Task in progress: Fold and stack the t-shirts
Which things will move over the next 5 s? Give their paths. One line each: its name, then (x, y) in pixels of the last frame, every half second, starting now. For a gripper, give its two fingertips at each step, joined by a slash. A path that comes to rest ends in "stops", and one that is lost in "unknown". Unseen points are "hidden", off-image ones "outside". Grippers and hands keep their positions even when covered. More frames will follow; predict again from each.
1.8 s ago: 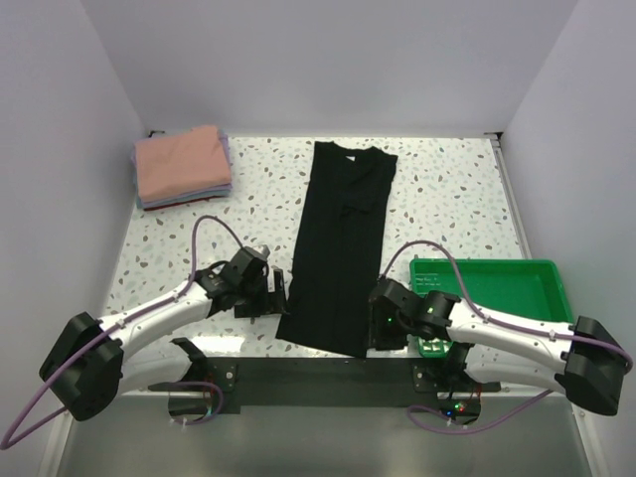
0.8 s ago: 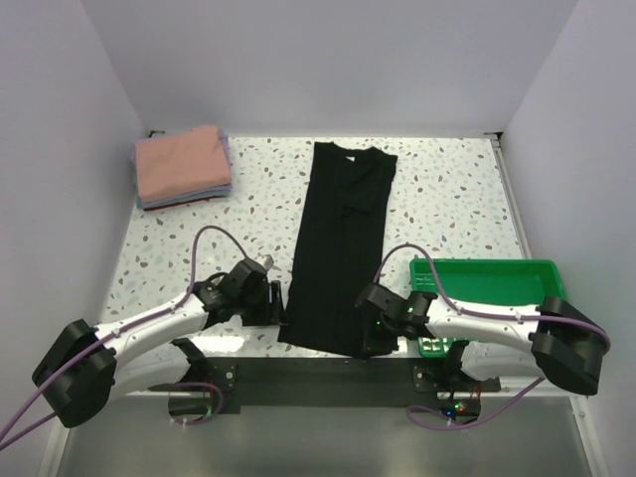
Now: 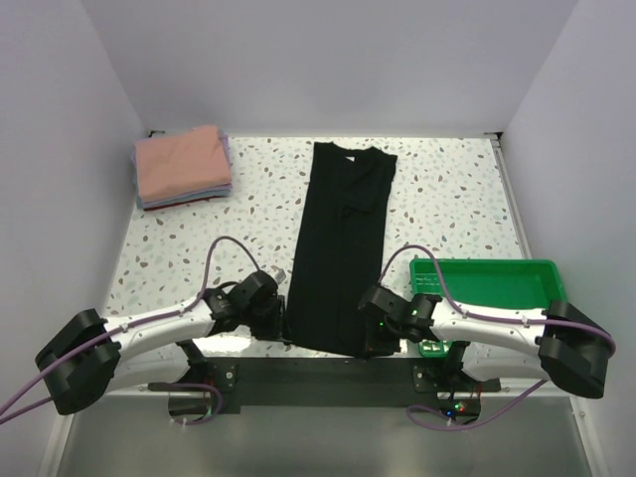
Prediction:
black t-shirt: (340, 250) (340, 253) (340, 249) (341, 237) (343, 225) (344, 217) stops
robot's left gripper: (285, 339)/(291, 339) (285, 343)/(285, 343) (285, 328)/(285, 328) (293, 298)/(293, 298) (305, 264)/(305, 264) (313, 230)/(313, 230) (311, 220)/(311, 220) (312, 214)/(312, 214) (294, 210)/(319, 204) (298, 239)/(322, 239) (298, 255)/(322, 256)
robot's right gripper: (363, 354)/(367, 355) (368, 357)/(369, 357) (369, 345)/(370, 345) (364, 316)/(365, 316) (371, 274)/(372, 274) (376, 236)/(377, 236) (377, 228)/(378, 228) (377, 223)/(378, 223) (368, 210)/(383, 212) (335, 230)/(352, 229) (335, 235)/(351, 234)

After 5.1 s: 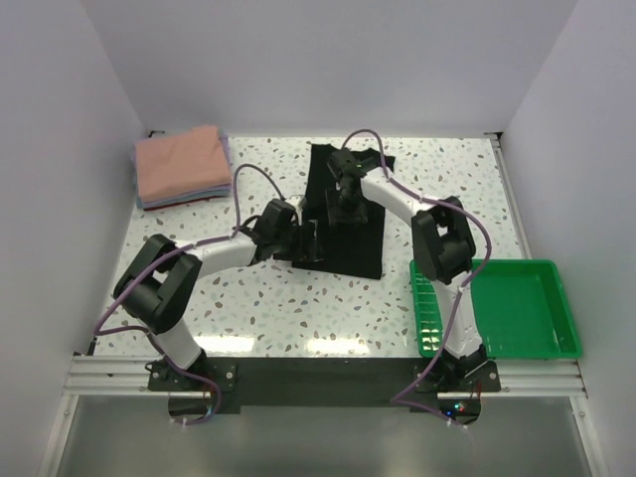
black t-shirt: (344, 213) (344, 214) (342, 217) (342, 217) (342, 217) (342, 217) (342, 217) (342, 217) (343, 218) (343, 223) (345, 247)
robot's left gripper: (298, 256)/(322, 257) (299, 259)/(324, 261) (292, 258)/(319, 261) (290, 265)/(315, 266) (290, 266)/(314, 267) (289, 268)/(309, 268) (292, 272)/(302, 272) (294, 272)/(298, 271) (297, 271)/(297, 271) (293, 262)/(293, 262) (289, 276)/(289, 276)
robot's right gripper: (334, 231)/(350, 230) (343, 192)/(359, 194) (357, 216)/(374, 217) (369, 271)/(382, 273) (372, 278)/(383, 279) (375, 281)/(379, 282) (375, 282)/(379, 282) (376, 282)/(378, 282) (378, 281)/(380, 282) (386, 270)/(388, 270) (391, 293)/(393, 293)

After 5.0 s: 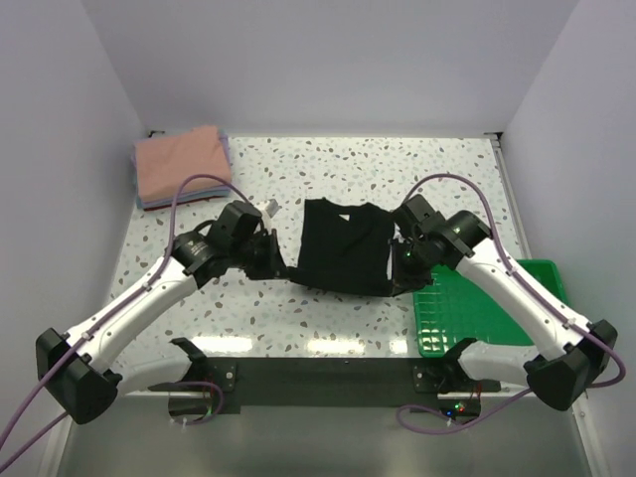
black t-shirt: (345, 249) (347, 248) (349, 245) (350, 236) (349, 230) stops
robot's left gripper: (289, 275)/(289, 275) (301, 252)/(301, 252) (304, 224)/(304, 224) (313, 202)/(313, 202) (310, 201)/(310, 201) (295, 197)/(316, 189) (283, 194)/(307, 186) (294, 222)/(314, 217) (299, 226)/(319, 222) (318, 223)/(335, 220) (333, 226)/(334, 225)
robot's right gripper: (391, 292)/(393, 292) (398, 272)/(400, 273) (394, 236)/(396, 236) (397, 208)/(399, 209) (388, 204)/(390, 205) (381, 194)/(396, 196) (369, 194)/(388, 197) (350, 232)/(368, 236) (351, 240)/(369, 243) stops

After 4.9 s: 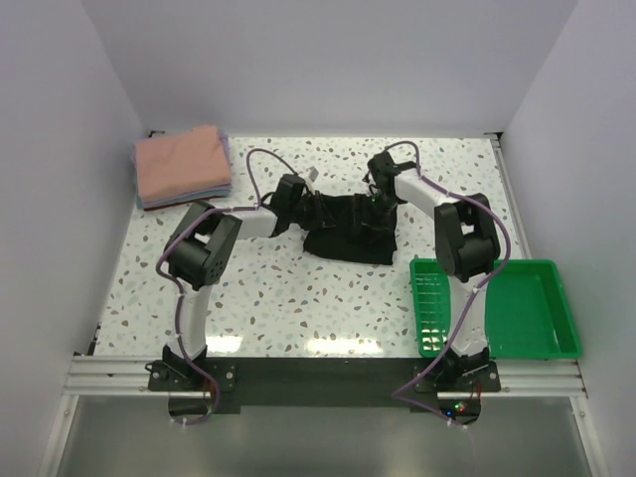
black t-shirt: (351, 230) (336, 224) (300, 212) (270, 191) (247, 160) (225, 135) (203, 138) (195, 147) (188, 154) stops
robot's left gripper: (332, 226)/(334, 226) (316, 221)/(317, 221) (270, 198)/(271, 198) (248, 169)/(249, 169) (234, 140)/(236, 140) (218, 110)/(219, 110) (189, 115)/(191, 115) (173, 132)/(174, 132) (140, 153)/(171, 149) (126, 149)/(162, 139) (245, 189)/(280, 190)
robot's right gripper: (352, 239)/(369, 243) (351, 239)/(369, 241) (357, 239)/(376, 241) (360, 246)/(379, 248) (361, 253)/(380, 254) (361, 257)/(380, 258) (363, 259)/(381, 260) (365, 262)/(384, 263) (365, 262)/(384, 263) (365, 251)/(385, 252) (372, 243)/(392, 245)

